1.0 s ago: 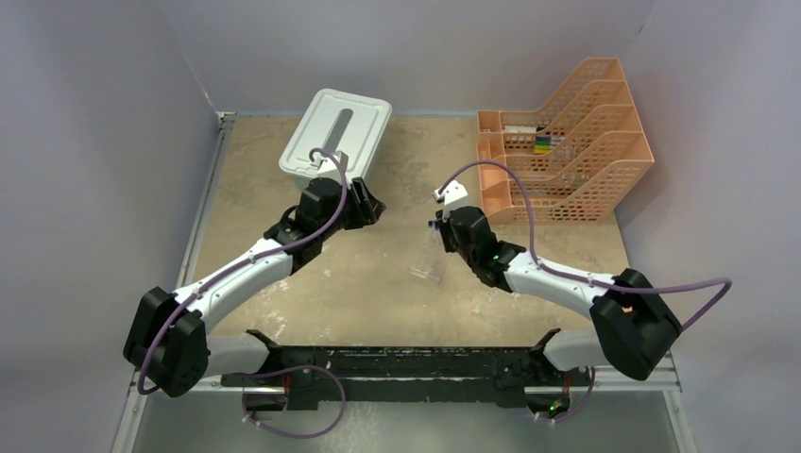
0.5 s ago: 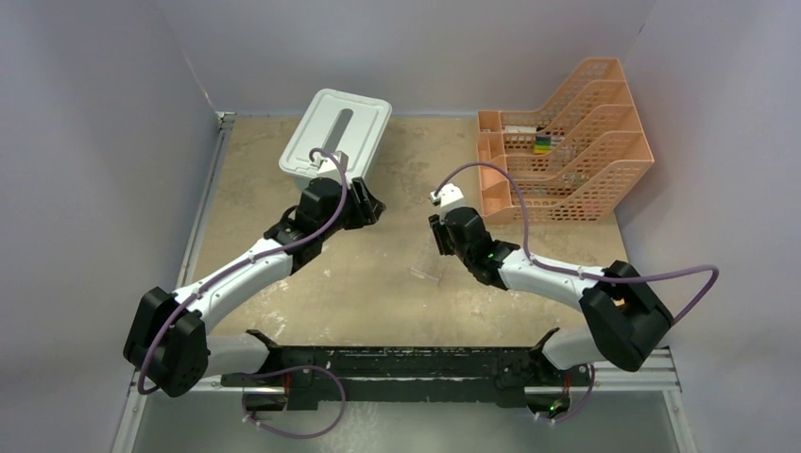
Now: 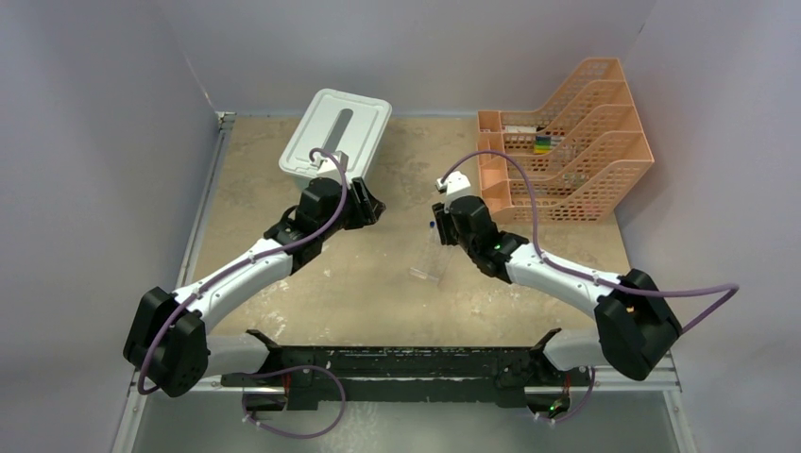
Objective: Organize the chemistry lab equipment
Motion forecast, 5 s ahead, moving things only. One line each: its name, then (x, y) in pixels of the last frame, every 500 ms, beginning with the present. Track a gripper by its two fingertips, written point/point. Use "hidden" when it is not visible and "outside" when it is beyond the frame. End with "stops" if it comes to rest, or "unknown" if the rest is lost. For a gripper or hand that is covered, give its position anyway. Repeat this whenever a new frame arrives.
robot's right gripper: (440, 223)/(453, 218) (438, 237)/(453, 230) (442, 232)/(453, 227) (438, 240)/(454, 232) (444, 242)/(451, 238) (445, 231)/(450, 229) (444, 231)/(457, 225) (444, 245)/(454, 241) (447, 241)/(449, 239) stops

